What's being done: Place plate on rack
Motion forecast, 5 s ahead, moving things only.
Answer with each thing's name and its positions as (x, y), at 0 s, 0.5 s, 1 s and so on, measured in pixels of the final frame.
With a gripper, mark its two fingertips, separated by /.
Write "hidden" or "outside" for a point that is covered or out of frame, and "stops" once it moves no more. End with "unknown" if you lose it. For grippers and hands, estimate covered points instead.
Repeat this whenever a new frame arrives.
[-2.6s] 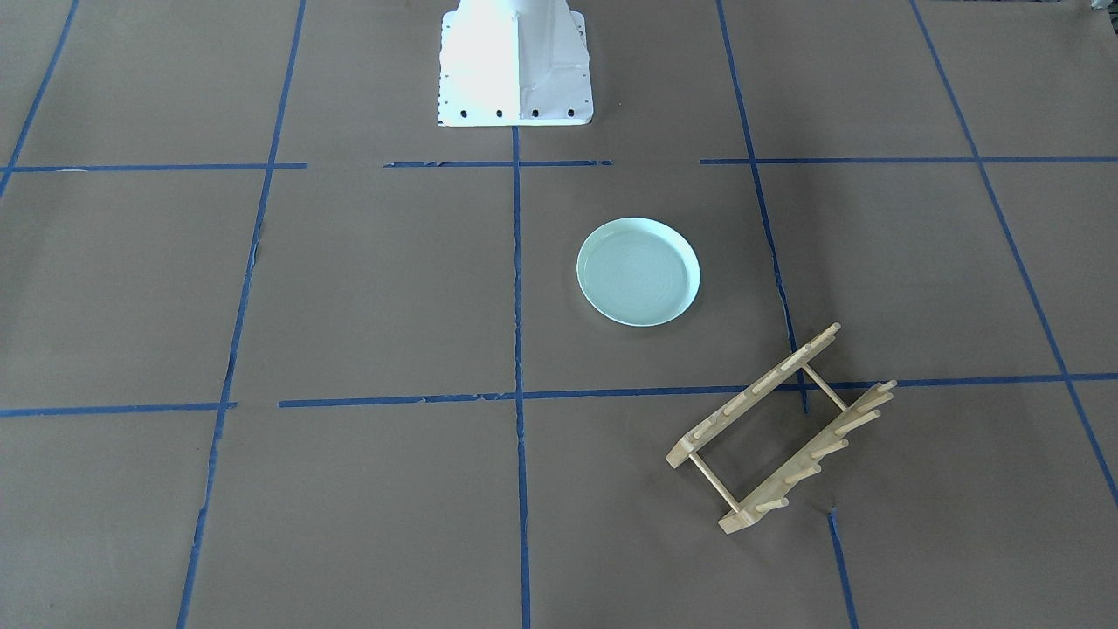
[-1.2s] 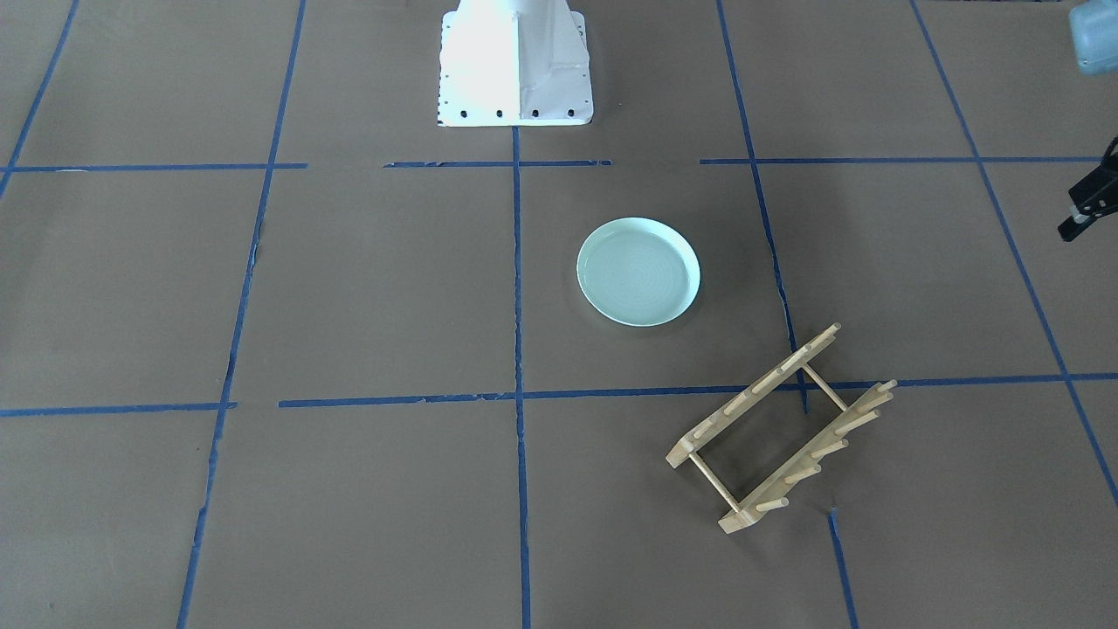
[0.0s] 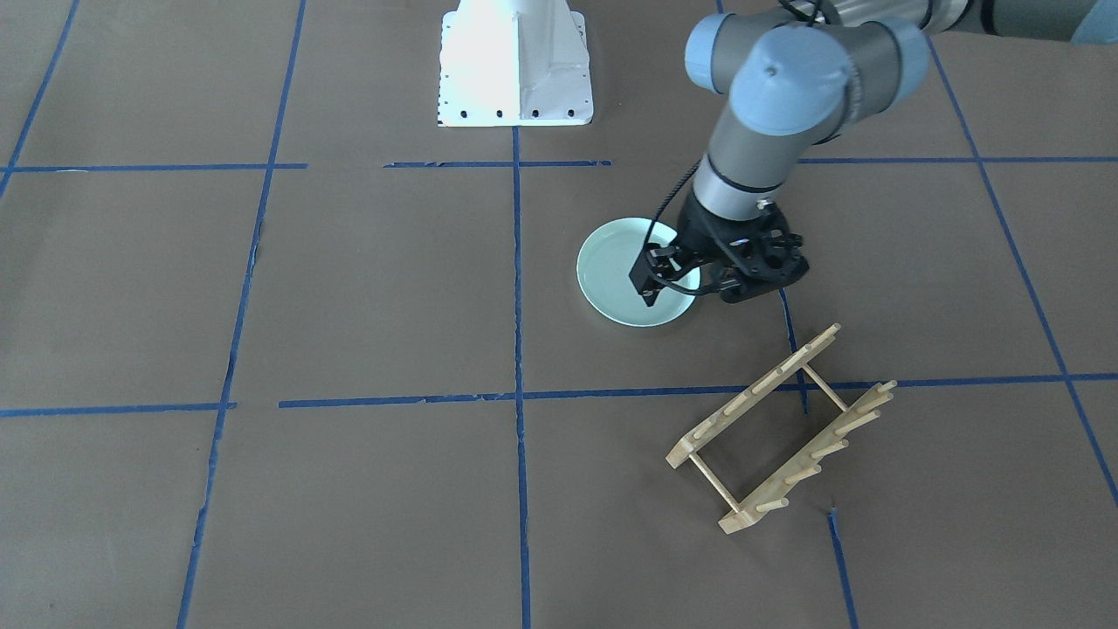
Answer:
pale green plate: (638, 271) (638, 271) (637, 271) (637, 271) (636, 271) (613, 281) (600, 306) (675, 345) (776, 387) (826, 419) (821, 434)
robot's left gripper: (668, 275)/(610, 298) (607, 280)/(555, 305) (596, 289)/(567, 302) (597, 291)/(575, 301) (585, 293)/(583, 294) (560, 283)/(559, 283) (550, 297)/(548, 297) (673, 312)/(672, 311) (794, 366)/(794, 366) (829, 387)/(829, 386) (836, 420)/(835, 420)

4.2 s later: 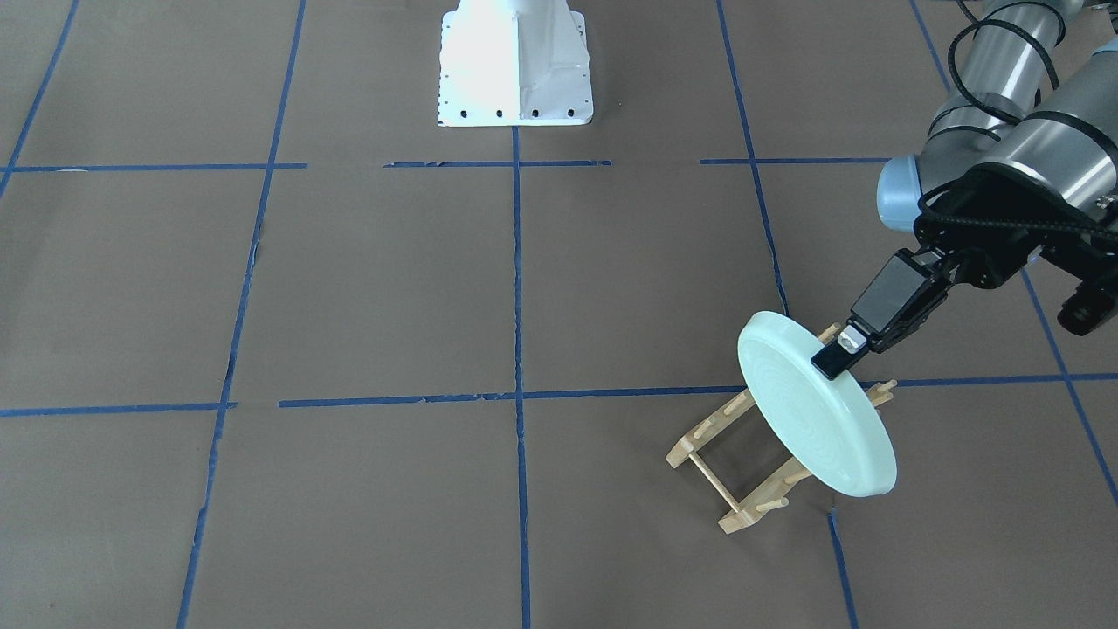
pale green plate: (816, 404) (832, 429) (811, 437) (788, 442) (779, 444) (770, 447) stops
robot's left gripper: (817, 373)/(817, 373) (837, 400)/(837, 400) (827, 426)/(827, 425) (788, 423)/(788, 423) (783, 431)/(783, 431) (786, 430)/(778, 427) (803, 401)/(781, 396) (868, 357)/(815, 361) (1004, 306)/(926, 304) outside outside

